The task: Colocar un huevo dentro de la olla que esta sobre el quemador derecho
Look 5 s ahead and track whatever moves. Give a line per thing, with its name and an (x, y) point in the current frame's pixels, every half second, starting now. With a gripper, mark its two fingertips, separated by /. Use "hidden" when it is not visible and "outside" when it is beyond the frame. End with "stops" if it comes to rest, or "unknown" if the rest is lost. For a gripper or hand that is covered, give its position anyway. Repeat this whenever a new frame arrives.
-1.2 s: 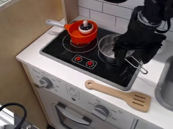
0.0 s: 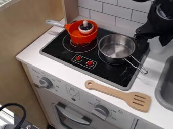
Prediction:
white egg: (157, 45) (157, 45) (157, 45) (157, 45) (157, 47) (158, 49) (160, 49) (160, 49) (155, 44) (151, 39) (139, 35)
black robot gripper: (141, 54)/(163, 46) (144, 53)/(165, 45) (145, 51)/(165, 43) (145, 49)/(166, 41) (144, 53)/(165, 45) (146, 56)/(167, 49) (148, 57)/(168, 52) (149, 57)/(168, 53) (144, 52)/(163, 49) (138, 46)/(158, 45) (127, 41)/(147, 43)

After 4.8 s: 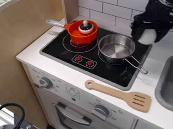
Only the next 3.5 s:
white egg: (148, 36) (130, 36) (124, 42) (117, 45) (114, 47) (115, 51) (114, 50) (112, 49)
black robot gripper: (135, 42)/(156, 43) (118, 41)/(138, 43) (114, 44)/(134, 44) (112, 41)/(134, 42) (114, 34)/(135, 36) (106, 36)/(128, 39) (86, 34)/(108, 39) (66, 32)/(89, 38)

